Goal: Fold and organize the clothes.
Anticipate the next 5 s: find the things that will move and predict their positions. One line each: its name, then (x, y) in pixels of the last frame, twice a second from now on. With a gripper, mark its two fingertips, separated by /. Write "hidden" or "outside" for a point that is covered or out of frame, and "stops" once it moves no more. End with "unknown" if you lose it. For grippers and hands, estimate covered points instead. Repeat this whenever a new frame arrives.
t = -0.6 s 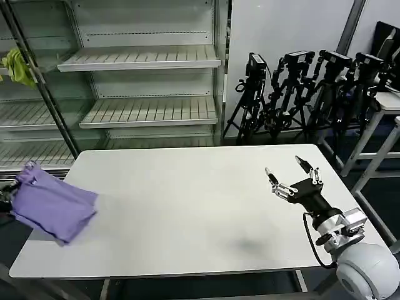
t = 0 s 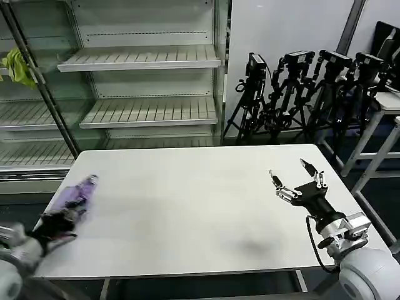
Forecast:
folded purple printed shirt: (70, 203) (97, 209) (123, 214) (144, 219) (144, 219) (144, 219) (144, 219) (144, 219) (143, 219) (143, 218) (162, 217)
robot's left gripper: (69, 192)/(72, 192) (135, 211)/(137, 212) (154, 206)/(174, 209) (159, 192)/(179, 196) (119, 183)/(142, 187) (86, 189)/(111, 190) (78, 194)/(104, 195) (75, 198)/(102, 198) stops
robot's right gripper: (273, 169)/(298, 159) (274, 176)/(300, 166) (270, 185)/(295, 175) (266, 188)/(291, 178) (236, 197)/(257, 188) (204, 220)/(224, 208) (189, 234)/(209, 221) (177, 231)/(197, 220) (164, 229)/(184, 220) (171, 224)/(171, 224) (180, 219)/(180, 219)

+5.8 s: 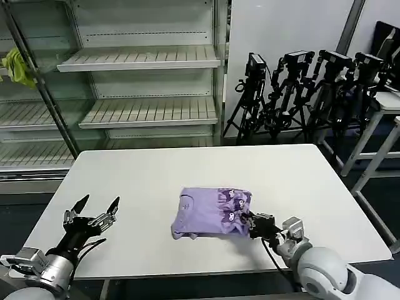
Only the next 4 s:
folded purple printed shirt: (212, 212) (220, 209) (221, 206) stops
robot's left gripper: (88, 194)/(114, 195) (95, 196)/(120, 197) (96, 196)/(120, 197) (100, 194)/(124, 195) (94, 166)/(119, 169) (76, 136)/(104, 139) (72, 128)/(101, 132) stops
robot's right gripper: (237, 213)/(237, 213) (250, 206)/(250, 206) (241, 202)/(258, 190) (247, 191)/(265, 179) (261, 161)/(284, 151) (294, 144)/(325, 137) (318, 146)/(352, 142) (324, 145)/(360, 142) (327, 145)/(362, 141)

